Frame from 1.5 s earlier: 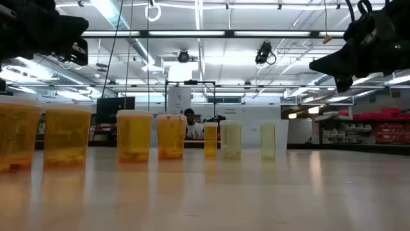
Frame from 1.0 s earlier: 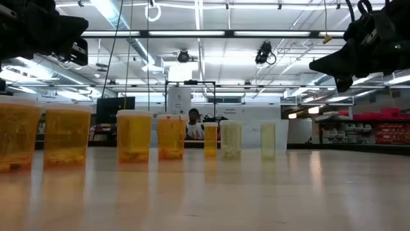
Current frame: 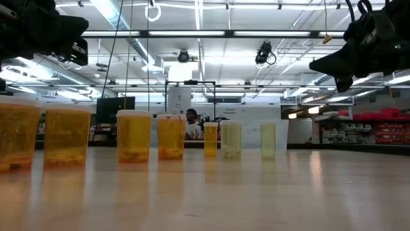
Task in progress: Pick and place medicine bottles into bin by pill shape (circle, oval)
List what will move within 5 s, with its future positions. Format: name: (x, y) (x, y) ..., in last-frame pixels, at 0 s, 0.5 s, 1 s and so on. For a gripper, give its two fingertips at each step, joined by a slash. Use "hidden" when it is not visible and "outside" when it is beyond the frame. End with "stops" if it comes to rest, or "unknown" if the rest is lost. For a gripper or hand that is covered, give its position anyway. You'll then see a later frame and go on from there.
robot's right gripper: (308, 68)/(308, 68) (308, 68)/(308, 68) (308, 68)/(308, 68) (308, 68)/(308, 68) (308, 68)/(308, 68) (308, 67)/(308, 67) (308, 65)/(308, 65) (307, 57)/(307, 57) (305, 55)/(305, 55) (290, 35)/(290, 35) (269, 31)/(269, 31)

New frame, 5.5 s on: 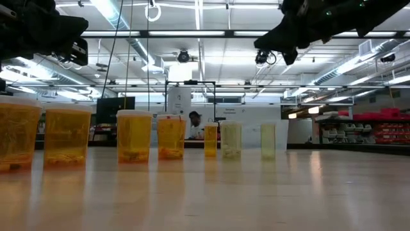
robot's right gripper: (254, 46)/(254, 46) (234, 57)/(234, 63) (228, 70)/(228, 75) (238, 86)/(238, 88) (247, 102)/(248, 102) (256, 113)/(257, 112) (257, 118)/(259, 118) (258, 116)/(260, 115) (265, 126)/(266, 125) stops

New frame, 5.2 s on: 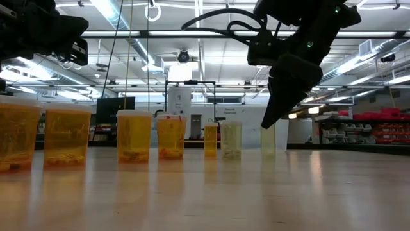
slim pale yellow pill bottle: (268, 140) (255, 109) (247, 81) (248, 76) (249, 80) (252, 88) (246, 99) (241, 115) (240, 130) hidden hidden
robot's right gripper: (264, 126)/(265, 126) (246, 92)/(247, 92) (244, 69)/(246, 70) (246, 62)/(247, 64) (246, 74)/(249, 74) (250, 83)/(254, 83) (245, 87)/(249, 88) (241, 113)/(246, 113) (240, 125)/(245, 125) (242, 129)/(247, 129) (241, 130)/(246, 130)

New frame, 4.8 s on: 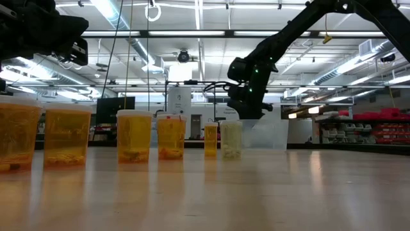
robot's right gripper: (242, 130)/(247, 130) (241, 130)/(247, 130) (240, 127)/(247, 127) (237, 124)/(244, 124) (225, 121)/(231, 122) (213, 117)/(217, 117) (206, 112)/(208, 113) (204, 109)/(206, 110) (201, 117)/(204, 119) (205, 125)/(207, 126) (205, 131)/(207, 131)

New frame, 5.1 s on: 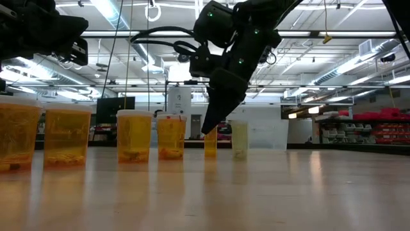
slim orange pill bottle: (211, 140) (211, 139) (208, 123) (211, 95) (221, 62) (241, 86) (261, 111) (266, 121) (267, 127) (268, 133) (270, 137)
robot's right gripper: (205, 131)/(207, 131) (207, 132)/(208, 132) (203, 115)/(205, 115) (207, 89)/(210, 90) (218, 56)/(221, 58) (237, 72)/(241, 73) (259, 107)/(264, 106) (264, 124)/(268, 124) (263, 129)/(267, 129) stops

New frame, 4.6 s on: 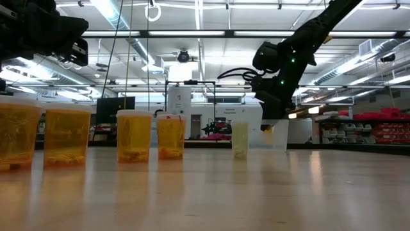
robot's right gripper: (262, 129)/(266, 129) (264, 131)/(268, 130) (262, 129)/(266, 129) (254, 121)/(258, 121) (246, 117)/(251, 118) (235, 110)/(239, 111) (230, 105)/(232, 106) (231, 92)/(228, 98) (247, 102)/(241, 105) (253, 112)/(245, 112) (253, 130)/(246, 129)

